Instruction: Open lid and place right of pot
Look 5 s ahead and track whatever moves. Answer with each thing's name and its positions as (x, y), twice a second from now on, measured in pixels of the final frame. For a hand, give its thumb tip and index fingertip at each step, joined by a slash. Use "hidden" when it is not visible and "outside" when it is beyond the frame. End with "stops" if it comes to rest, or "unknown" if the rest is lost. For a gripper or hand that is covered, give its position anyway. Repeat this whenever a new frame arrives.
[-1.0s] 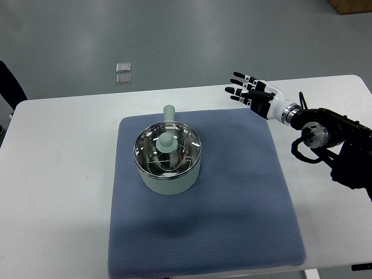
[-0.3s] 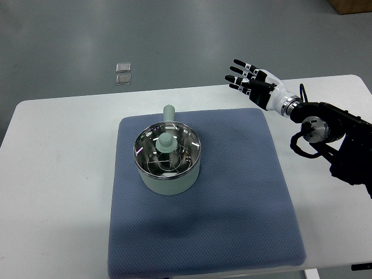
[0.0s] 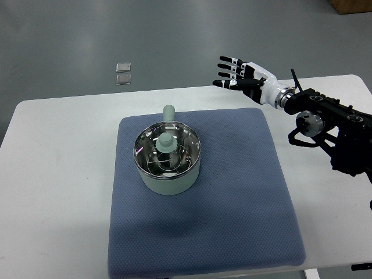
glass lid with green knob: (167, 149) (167, 149) (167, 149) (167, 149) (167, 149) (167, 149) (167, 149) (167, 148) (168, 146) (169, 141) (197, 134)
white and black robot hand: (213, 83)/(220, 58) (191, 89)/(183, 49) (184, 106)/(144, 76) (180, 134)/(133, 121) (179, 144)/(129, 138) (178, 142)/(144, 141) (175, 141)/(155, 144) (173, 139)/(158, 144) (174, 136)/(158, 140) (176, 130)/(160, 134) (204, 124)/(189, 125)

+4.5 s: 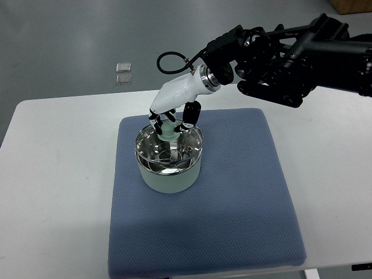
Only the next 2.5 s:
glass lid with green knob: (169, 141) (197, 134) (225, 126) (233, 135) (231, 146) (231, 148)
white and black robot hand: (176, 130)/(160, 134) (205, 124)/(189, 125) (234, 119)/(218, 116) (242, 128)/(227, 125) (238, 129)/(209, 104) (218, 106)/(212, 76)

